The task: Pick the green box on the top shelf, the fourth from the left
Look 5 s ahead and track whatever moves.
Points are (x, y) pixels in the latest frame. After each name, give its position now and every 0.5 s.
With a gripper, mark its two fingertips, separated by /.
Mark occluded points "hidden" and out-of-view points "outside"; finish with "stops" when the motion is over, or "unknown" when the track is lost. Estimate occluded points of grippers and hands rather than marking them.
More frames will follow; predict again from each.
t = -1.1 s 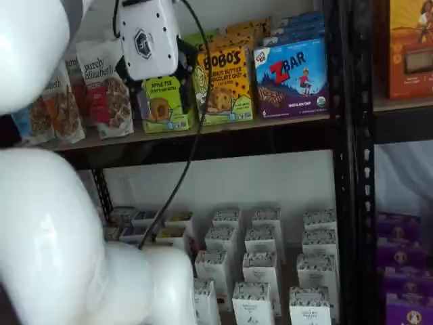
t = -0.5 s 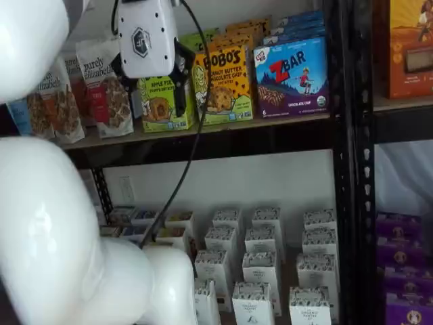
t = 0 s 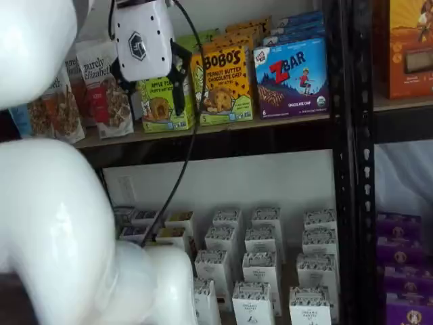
white gripper with black fingers: (133, 121)/(179, 114) (133, 115)/(175, 109) (133, 110)/(173, 104) (138, 108)/(178, 102) (140, 105)/(179, 99) (141, 103)/(179, 97) (141, 102)/(179, 97) (140, 102)/(178, 96) (139, 101)/(176, 94) (137, 98)/(173, 90) (135, 95)/(170, 88)

